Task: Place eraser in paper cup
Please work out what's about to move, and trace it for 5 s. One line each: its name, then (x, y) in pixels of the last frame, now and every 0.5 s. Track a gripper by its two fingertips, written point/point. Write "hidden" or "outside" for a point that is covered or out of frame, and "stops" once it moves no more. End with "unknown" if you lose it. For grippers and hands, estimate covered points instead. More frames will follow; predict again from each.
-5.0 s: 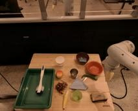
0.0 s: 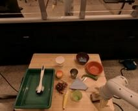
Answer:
dark rectangular eraser: (99, 97) (98, 95) (97, 92) (96, 89) (96, 86) (95, 83) (94, 80) (93, 78) (93, 75) (92, 72) (91, 69)
robot's right gripper: (102, 107)/(96, 90) (101, 108)/(96, 91) (99, 105)/(96, 97) (100, 99)/(99, 97) (101, 95)/(101, 94) (102, 88)/(102, 87) (101, 82)/(101, 81) (98, 77)/(97, 76) (94, 73)/(93, 72) (90, 70)/(90, 69) (89, 69)/(88, 68)

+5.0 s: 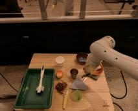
dark rectangular eraser: (91, 69) (89, 68) (87, 67) (85, 66) (83, 65) (80, 64) (78, 63) (76, 62) (74, 61) (72, 60) (70, 59)
robot's right gripper: (89, 69)/(88, 68) (87, 68)/(86, 67) (86, 67)/(85, 66) (83, 65)/(83, 64) (81, 63)/(80, 62) (78, 62)/(77, 61) (77, 61)/(76, 60) (74, 60)/(74, 60) (74, 60)/(73, 60) (71, 60)/(70, 60) (68, 60)/(67, 59)

